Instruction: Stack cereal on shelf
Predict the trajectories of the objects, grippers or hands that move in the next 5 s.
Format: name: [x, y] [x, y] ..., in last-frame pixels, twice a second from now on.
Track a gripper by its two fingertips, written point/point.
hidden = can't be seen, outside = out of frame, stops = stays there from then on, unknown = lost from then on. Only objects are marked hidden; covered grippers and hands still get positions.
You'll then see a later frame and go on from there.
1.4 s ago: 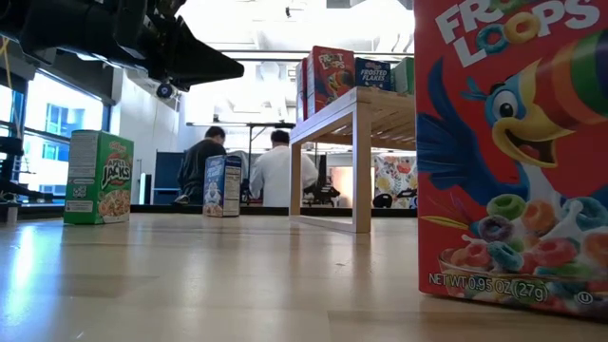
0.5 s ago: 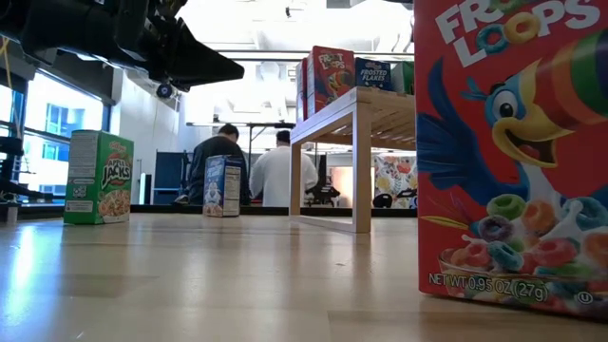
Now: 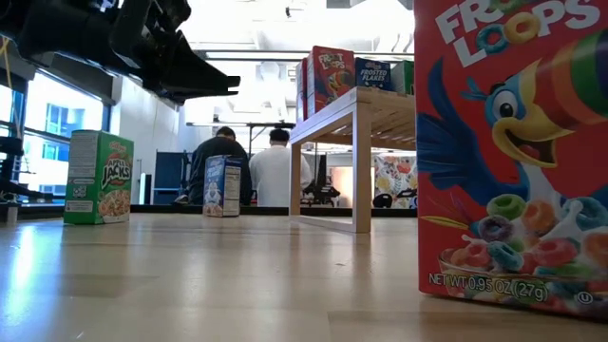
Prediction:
green Apple Jacks cereal box: [98, 177] [98, 177] [98, 177] [98, 177] [98, 177] [98, 177] [98, 178] [110, 172] [151, 150] [210, 164] [199, 161]
robot's left gripper: [239, 89]/[239, 88] [246, 67]/[246, 66] [241, 93]/[241, 92] [208, 94]/[209, 91] [114, 104]/[126, 100] [81, 123]/[103, 126] [91, 140]/[113, 146] [97, 147]/[108, 153] [150, 106]/[148, 96] [198, 135]/[187, 124] [201, 133]/[180, 122]
robot's right gripper: [428, 91]/[428, 91] [420, 52]/[420, 52] [430, 47]/[430, 47] [433, 50]/[433, 50] [433, 52]/[433, 52] [434, 52]/[434, 52] [434, 52]/[434, 52] [434, 52]/[434, 52] [437, 47]/[436, 48] [395, 56]/[380, 70] [290, 42]/[290, 67]

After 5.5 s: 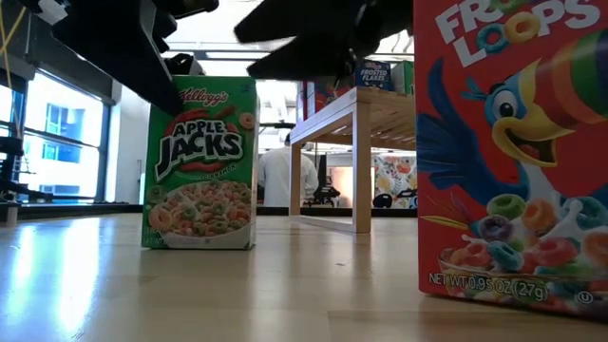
green Apple Jacks cereal box: [200, 162] [200, 162] [195, 162] [193, 159] [199, 139] [240, 61] [355, 2] hidden [429, 76] stops
robot's left gripper: [206, 132]/[179, 113] [208, 131]/[182, 112] [208, 119]/[179, 99] [180, 86]/[137, 45] [228, 59]/[205, 33] [221, 73]/[210, 58] [219, 75]/[209, 63] [218, 75]/[210, 64] [218, 79]/[209, 68] [218, 80]/[209, 69] [218, 97]/[210, 87]
robot's right gripper: [234, 62]/[247, 94] [217, 109]/[235, 133] [218, 107]/[226, 124] [220, 108]/[226, 124] [227, 95]/[228, 113] [256, 5]/[253, 31] outside [467, 15]/[461, 21] [446, 49]/[442, 53] [435, 59]/[432, 64] [441, 23]/[440, 31]

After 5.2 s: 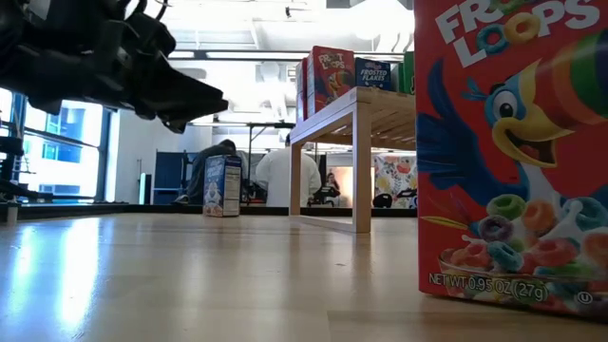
robot's left gripper: [227, 104]/[222, 96] [237, 98]/[236, 95] [239, 101]/[239, 100] [240, 107]/[240, 106] [253, 89]/[253, 88] [256, 117]/[256, 116] [256, 121]/[258, 120] [235, 137]/[244, 138] [240, 116]/[245, 116] [228, 120]/[228, 120] [224, 156]/[225, 156]
robot's right gripper: [454, 65]/[454, 68] [446, 97]/[446, 97] [447, 93]/[448, 93] [465, 86]/[465, 86] [477, 93]/[477, 93] [510, 105]/[510, 105] [518, 127]/[518, 127] stops

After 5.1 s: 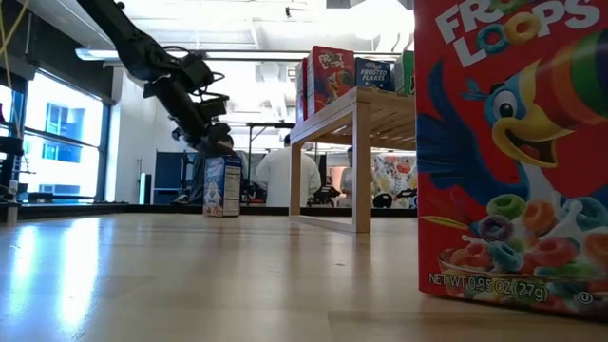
blue Frosted Flakes cereal box: [222, 186] [227, 186] [231, 185] [232, 185] [232, 185] [232, 185] [230, 182] [219, 145] [208, 121] [236, 125] [263, 133]
robot's left gripper: [221, 159]/[221, 159] [214, 173]/[215, 173] [215, 157]/[215, 157] [223, 122]/[224, 118] [229, 145]/[233, 146] [226, 157]/[229, 160] [227, 167]/[228, 169] [212, 129]/[210, 128] [203, 99]/[197, 93] [237, 102]/[231, 94] [251, 110]/[244, 99]
robot's right gripper: [516, 127]/[516, 127] [516, 127]/[516, 127] [516, 127]/[516, 127] [517, 127]/[517, 127] [518, 128]/[518, 128] [518, 128]/[518, 128] [519, 128]/[519, 128] [522, 128]/[522, 128] [525, 126]/[525, 126] [523, 110]/[523, 110] [522, 106]/[522, 106]

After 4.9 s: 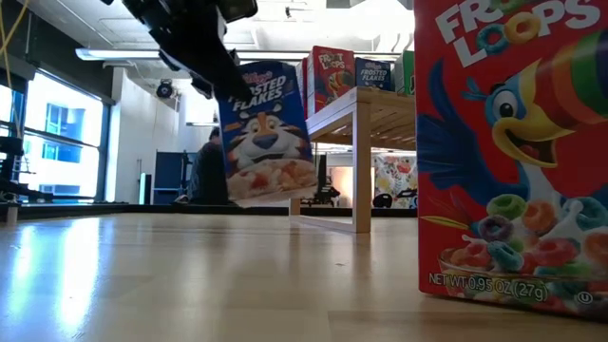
blue Frosted Flakes cereal box: [265, 134] [254, 130] [239, 146] [224, 161] [219, 167] stops
robot's left gripper: [253, 110]/[248, 100] [248, 107]/[237, 93] [246, 128]/[231, 112] [205, 83]/[181, 64] [186, 60]/[175, 52] [202, 76]/[198, 73] [209, 75]/[206, 73] stops
robot's right gripper: [522, 106]/[522, 106] [522, 106]/[522, 106] [522, 106]/[522, 106] [518, 58]/[515, 60] [465, 30]/[447, 49] [347, 8]/[341, 41] [300, 12]/[304, 42] [295, 11]/[300, 48] outside/[284, 51] [219, 72]/[249, 109] [208, 129]/[241, 148]

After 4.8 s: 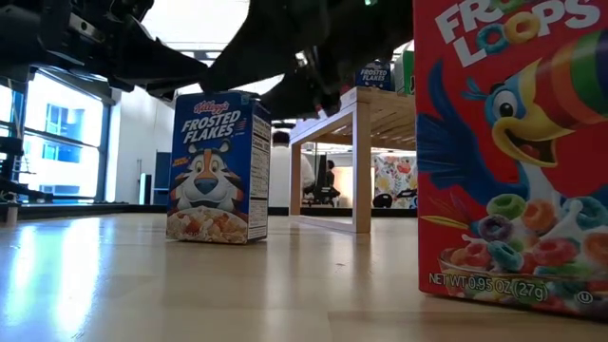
blue Frosted Flakes cereal box: [219, 167] [220, 168] [214, 164] [211, 164] [211, 164] [211, 164] [214, 156] [220, 136] [253, 112] [328, 83] [372, 65]
robot's right gripper: [202, 108]/[239, 135] [213, 137]/[236, 151] [211, 117]/[227, 132] outside/[258, 25] [217, 75]/[236, 97] [210, 123]/[230, 146] [216, 137]/[226, 147] [215, 130]/[221, 139] [261, 28]/[261, 43] [367, 35]/[365, 38] [373, 66]/[372, 67]

